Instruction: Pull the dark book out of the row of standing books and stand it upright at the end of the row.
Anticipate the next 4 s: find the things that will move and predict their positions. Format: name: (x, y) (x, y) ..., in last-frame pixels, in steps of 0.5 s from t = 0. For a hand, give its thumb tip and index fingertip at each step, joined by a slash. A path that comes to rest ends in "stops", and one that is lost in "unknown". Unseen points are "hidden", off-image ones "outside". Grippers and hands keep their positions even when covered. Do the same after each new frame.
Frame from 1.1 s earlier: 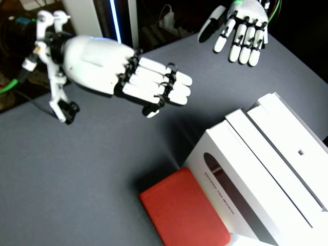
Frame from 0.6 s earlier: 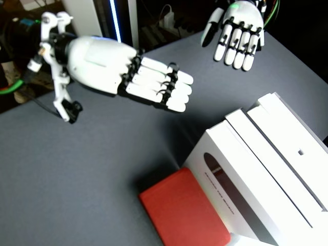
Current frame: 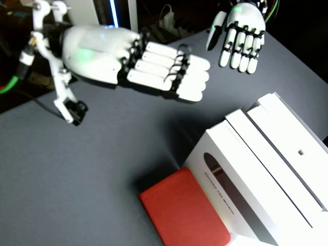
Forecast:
dark Let It Be book: (259, 177) (259, 177) (259, 177) (257, 168) (253, 154) (237, 130) (221, 114) (203, 116) (186, 125)
white box with dark oval print: (243, 192) (243, 192) (243, 192) (243, 192) (243, 192) (238, 195) (235, 197) (238, 195) (240, 194)
left robot hand: (175, 94)/(209, 65) (201, 109)/(247, 88) (222, 129)/(269, 109) (226, 126)/(269, 108) (226, 108)/(263, 89) (207, 84)/(237, 70) (190, 71)/(210, 59) (172, 69)/(188, 54) (163, 65)/(177, 44)

